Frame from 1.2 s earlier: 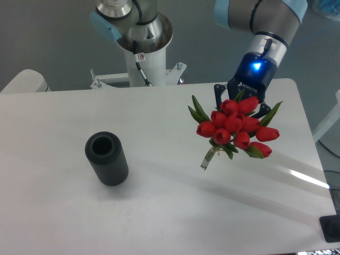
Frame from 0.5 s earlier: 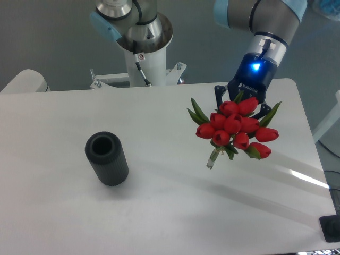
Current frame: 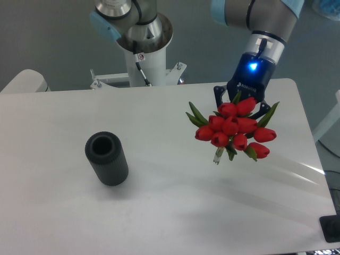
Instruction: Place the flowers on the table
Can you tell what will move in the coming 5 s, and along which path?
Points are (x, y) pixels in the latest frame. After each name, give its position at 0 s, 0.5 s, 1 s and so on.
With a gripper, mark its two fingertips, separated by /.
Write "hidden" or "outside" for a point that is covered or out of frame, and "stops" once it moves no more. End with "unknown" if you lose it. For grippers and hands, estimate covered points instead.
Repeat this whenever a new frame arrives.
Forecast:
red tulip bouquet: (233, 130) (222, 137) (212, 146) (204, 156) (199, 163) (199, 171) (199, 177) (198, 181) stops
gripper: (228, 138)/(222, 135) (223, 139)/(218, 137) (216, 142)/(212, 140) (209, 151)/(205, 149) (206, 155)/(203, 153) (207, 165)/(204, 162) (204, 171)/(201, 168) (216, 180)/(197, 163) (232, 175)/(210, 156) (260, 165)/(236, 143) (290, 149)/(268, 126)

